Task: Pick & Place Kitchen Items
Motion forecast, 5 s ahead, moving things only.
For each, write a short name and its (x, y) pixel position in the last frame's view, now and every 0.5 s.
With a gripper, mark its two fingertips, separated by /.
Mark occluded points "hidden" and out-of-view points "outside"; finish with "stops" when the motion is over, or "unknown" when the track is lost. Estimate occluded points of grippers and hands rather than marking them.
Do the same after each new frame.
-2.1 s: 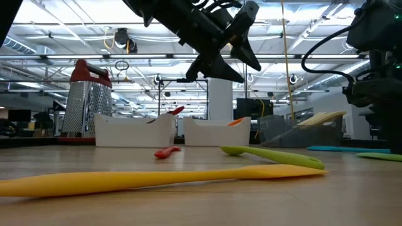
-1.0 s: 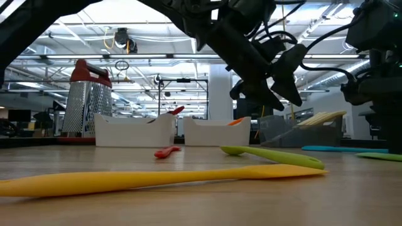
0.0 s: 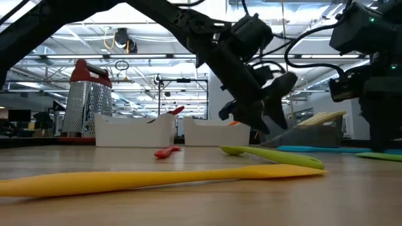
blue silicone spatula: (347, 150) (342, 150) (340, 150) stops
robot's left gripper: (269, 130)/(285, 126) (257, 140)/(274, 135) (257, 141)/(277, 134) (258, 138)/(278, 133) (260, 140)/(280, 133) (267, 150)/(287, 141) (258, 153)/(278, 146) (253, 148)/(272, 142) (267, 152)/(288, 144) (257, 149)/(276, 143) (266, 150)/(285, 143)
robot's right gripper: (372, 162)/(372, 162) (360, 159)/(360, 159) (359, 159)/(359, 159) (365, 165)/(365, 165) stops

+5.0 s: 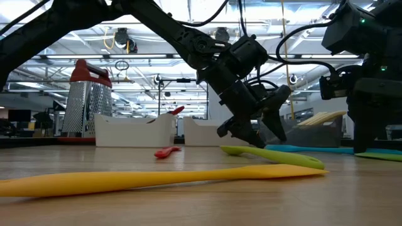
blue silicone spatula: (337, 150) (336, 150) (335, 150) (334, 149) (334, 150) (337, 146) (338, 142) (340, 140) (341, 139) (344, 139) (345, 136)
robot's left gripper: (266, 150)/(285, 143) (264, 156)/(283, 147) (264, 160)/(284, 148) (262, 161)/(277, 153) (271, 155)/(271, 155) (272, 143)/(272, 143) (279, 127)/(279, 127) (283, 122)/(283, 122) (281, 123)/(281, 123) (280, 124)/(283, 121) (260, 132)/(270, 120)
robot's right gripper: (365, 165)/(365, 165) (363, 165)/(363, 165) (361, 165)/(361, 165) (360, 164)/(359, 164) (359, 164)/(359, 164) (325, 134)/(326, 137) (312, 126)/(309, 132) (313, 141)/(311, 145) (311, 145)/(311, 146) (315, 147)/(315, 147) (324, 151)/(324, 151)

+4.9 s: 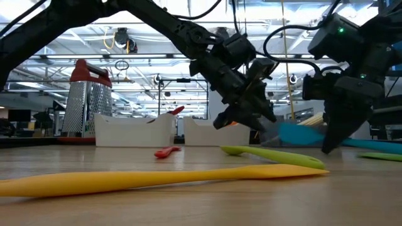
blue silicone spatula: (346, 141) (343, 120) (283, 81) (250, 88) (232, 103) (221, 109) (216, 113) (212, 123) (212, 126) stops
robot's left gripper: (265, 131)/(274, 120) (254, 84)/(262, 74) (229, 46)/(235, 39) (209, 35)/(215, 28) (187, 39)/(193, 30) (185, 45)/(191, 36) (185, 46)/(190, 38) (184, 47)/(190, 38) (182, 50)/(188, 42) (184, 45)/(189, 36) (183, 40)/(188, 28)
robot's right gripper: (322, 151)/(322, 151) (315, 127)/(315, 127) (266, 88)/(266, 88) (239, 95)/(239, 95) (229, 113)/(229, 113) (214, 114)/(214, 113) (210, 115)/(208, 113) (212, 115)/(208, 111) (222, 102)/(220, 99) (239, 86)/(238, 83) (253, 67)/(253, 67)

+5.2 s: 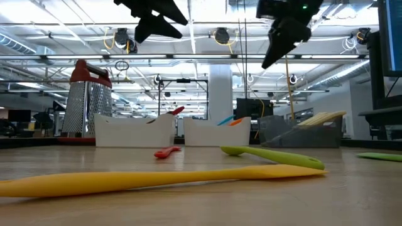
robot's left gripper: (183, 36)/(187, 24) (181, 36)/(187, 23) (177, 70)/(189, 58) (171, 110)/(187, 103) (166, 122)/(183, 118) (162, 136)/(179, 133) (165, 149)/(184, 146) (163, 157)/(180, 156) (165, 164)/(168, 164) (171, 155)/(172, 155) (172, 154)/(173, 154)
robot's right gripper: (262, 68)/(262, 67) (280, 57)/(280, 57) (294, 52)/(294, 53) (294, 51)/(294, 51) (295, 49)/(295, 50) (297, 49)/(297, 49) (307, 44)/(306, 45) stops

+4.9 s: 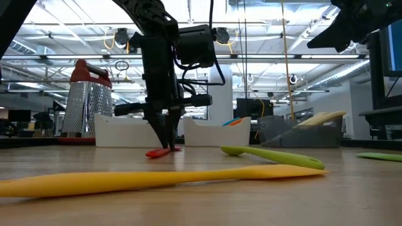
small red spatula: (163, 152) (175, 149) (174, 150) (173, 152) (172, 152) (172, 152) (173, 152) (176, 152) (178, 152) (183, 149) (187, 148)
robot's left gripper: (172, 154)/(172, 154) (185, 143)/(186, 143) (185, 143)/(185, 143) (161, 149)/(172, 147) (157, 162)/(181, 158) (157, 176)/(160, 175) (162, 170)/(164, 170) (170, 157)/(173, 157) (175, 154)/(177, 153) (180, 147)/(180, 147) (183, 148)/(184, 147)

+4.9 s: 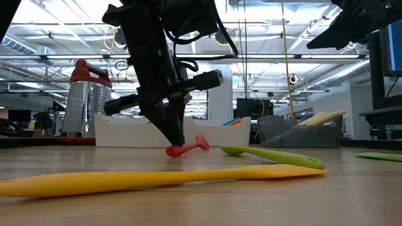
small red spatula: (187, 148) (187, 148) (189, 150) (191, 150) (193, 150) (195, 149) (217, 151) stops
robot's left gripper: (183, 147)/(183, 147) (181, 149)/(184, 149) (178, 163)/(193, 160) (184, 163)/(188, 162) (187, 154)/(188, 154) (190, 154)/(191, 153) (207, 143)/(208, 142) (207, 144)/(209, 143) (209, 139)/(229, 131) (204, 141)/(221, 137) (176, 147)/(193, 146)
robot's right gripper: (305, 47)/(305, 47) (305, 47)/(305, 47) (305, 46)/(305, 46) (304, 45)/(304, 45) (304, 45)/(304, 45) (304, 46)/(304, 46) (304, 46)/(304, 46) (304, 46)/(304, 46) (304, 46)/(304, 46) (305, 47)/(305, 47) (299, 90)/(298, 90)

